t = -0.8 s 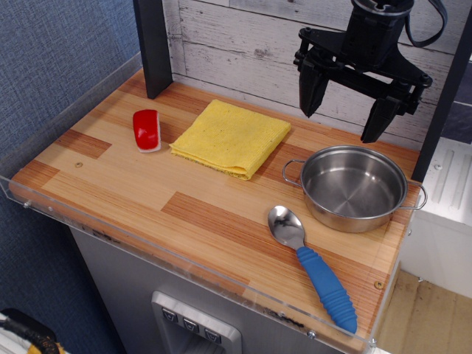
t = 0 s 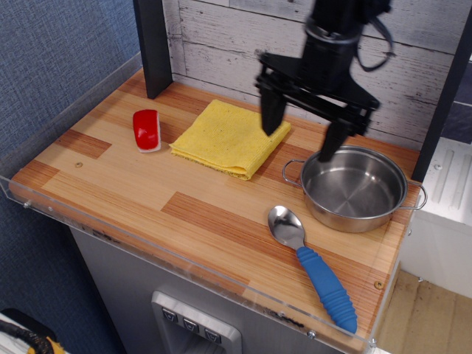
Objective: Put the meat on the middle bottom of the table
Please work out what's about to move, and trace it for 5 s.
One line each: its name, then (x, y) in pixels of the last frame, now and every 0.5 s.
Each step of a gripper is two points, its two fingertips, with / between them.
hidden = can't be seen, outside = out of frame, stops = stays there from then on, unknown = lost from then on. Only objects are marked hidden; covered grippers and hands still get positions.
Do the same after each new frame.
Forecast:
red and white sushi piece: (147, 131) (147, 131) (147, 131) (147, 131) (147, 131) (145, 131) (137, 131) (131, 132) (123, 139) (115, 148) (107, 157)
black robot gripper: (269, 134)/(323, 161) (211, 126)/(264, 144) (152, 117)/(206, 128) (105, 113)/(158, 117) (105, 124)/(156, 124) (113, 137)/(162, 133) (113, 140)/(155, 136) (113, 140)/(148, 136) (107, 148)/(140, 142) (98, 158)/(133, 149) (89, 169)/(125, 156)

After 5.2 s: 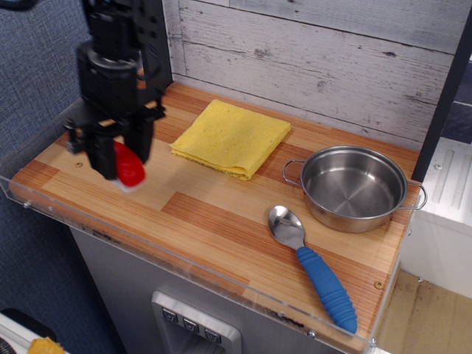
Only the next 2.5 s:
red and white sushi piece: (124, 166) (159, 195) (171, 214) (173, 219) (174, 225) (172, 225)
black robot gripper: (110, 179)/(141, 164) (150, 211)/(176, 190) (162, 232)/(189, 207) (161, 240)/(193, 209) (160, 247)/(196, 211) (172, 203)/(222, 182)

